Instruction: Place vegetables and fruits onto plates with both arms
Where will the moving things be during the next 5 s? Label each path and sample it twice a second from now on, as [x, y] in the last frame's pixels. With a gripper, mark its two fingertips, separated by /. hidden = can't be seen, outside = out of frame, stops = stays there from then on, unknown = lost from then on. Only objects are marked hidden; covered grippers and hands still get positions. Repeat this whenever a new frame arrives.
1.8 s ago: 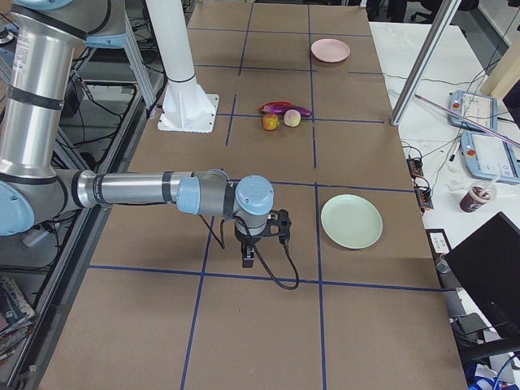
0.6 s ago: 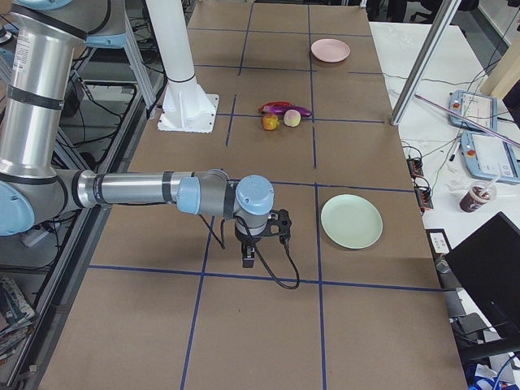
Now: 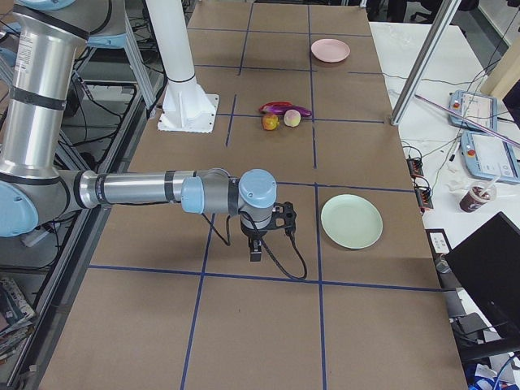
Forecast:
red-yellow pomegranate: [270, 122] [270, 122] [270, 122] [270, 122] [270, 122] [270, 122] [270, 122] [289, 134] [308, 147] [334, 176] [359, 209]
robot's left gripper: outside/[278, 1] outside/[278, 1] outside/[278, 1] outside/[278, 1] outside/[278, 1] outside/[278, 1] outside/[278, 2] [284, 9]/[283, 14] [284, 45]/[284, 50] [283, 76]/[282, 84] [278, 89]/[278, 98]
robot's right gripper: [254, 226]/[255, 254] [277, 183]/[277, 206] [283, 130]/[279, 149] [271, 104]/[264, 118] [271, 108]/[265, 120] [273, 114]/[268, 126] [273, 118]/[268, 127] [272, 115]/[267, 124] [302, 133]/[299, 144] [347, 177]/[347, 189] [361, 205]/[361, 218]

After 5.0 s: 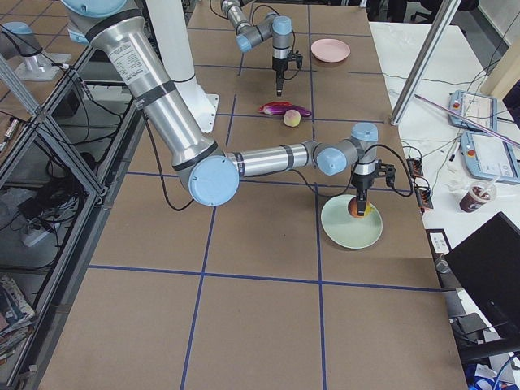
red-yellow pomegranate: [359, 208] [359, 221] [356, 224] stops
purple eggplant: [287, 110] [287, 110] [287, 110] [287, 110] [287, 110] [293, 105] [304, 90] [329, 56] [340, 42] [343, 39] [345, 39]
robot's left gripper: [278, 88]/[278, 97] [279, 97]/[279, 107] [278, 103]/[277, 112] [276, 107]/[275, 115] [276, 108]/[275, 116] [282, 104]/[282, 108] [297, 82]/[298, 86] [318, 56]/[319, 59] [332, 42]/[334, 45] stops
robot's right gripper: [361, 204]/[361, 216] [360, 217]/[361, 231] [360, 216]/[361, 233] [359, 216]/[361, 233] [360, 214]/[362, 232] [354, 177]/[355, 196] [321, 126]/[315, 143] [300, 109]/[291, 123] [298, 107]/[288, 119] [296, 111]/[286, 122] [293, 115]/[285, 124]

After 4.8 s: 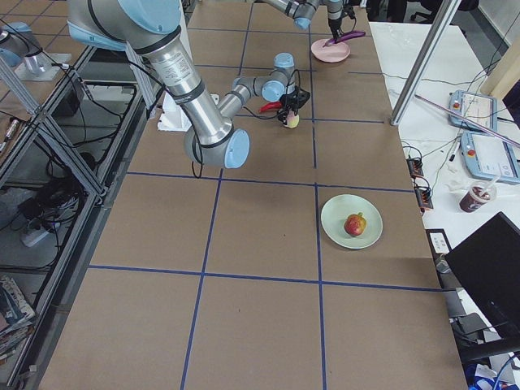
pale peach: [291, 119] [299, 122] [307, 124] [333, 155] [353, 185] [358, 201] [358, 207] [364, 210] stops
red chili pepper: [275, 106] [275, 106] [275, 106] [275, 106] [275, 106] [275, 106] [275, 106] [277, 105] [287, 98] [319, 60] [327, 51]
robot's left gripper: [333, 41]/[335, 44] [333, 40]/[337, 47] [328, 39]/[333, 47] [319, 54]/[326, 59] [309, 72]/[316, 77] [292, 91]/[298, 99] [283, 97]/[285, 107] [280, 103]/[280, 110] [289, 97]/[290, 100] [318, 60]/[320, 63] [334, 37]/[335, 40]
robot's right gripper: [293, 115]/[285, 124] [298, 114]/[290, 123] [313, 123]/[306, 133] [340, 157]/[335, 168] [357, 194]/[354, 206] [356, 198]/[353, 211] [356, 181]/[353, 199] [357, 163]/[353, 183] [348, 147]/[342, 168] [327, 151]/[321, 172] [311, 149]/[305, 170]

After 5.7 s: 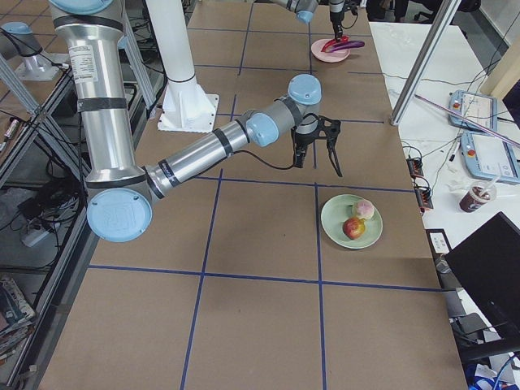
red chili pepper: [335, 42] [335, 48] [335, 53] stops
robot's left gripper: [335, 40]/[336, 43] [332, 35]/[335, 43] [312, 21]/[313, 27] [301, 5]/[298, 13] outside outside stops
robot's right gripper: [306, 144]/[300, 166] [303, 143]/[296, 165] [288, 160]/[281, 182] [266, 195]/[264, 220] [248, 214]/[248, 241] [246, 216]/[246, 243] stops

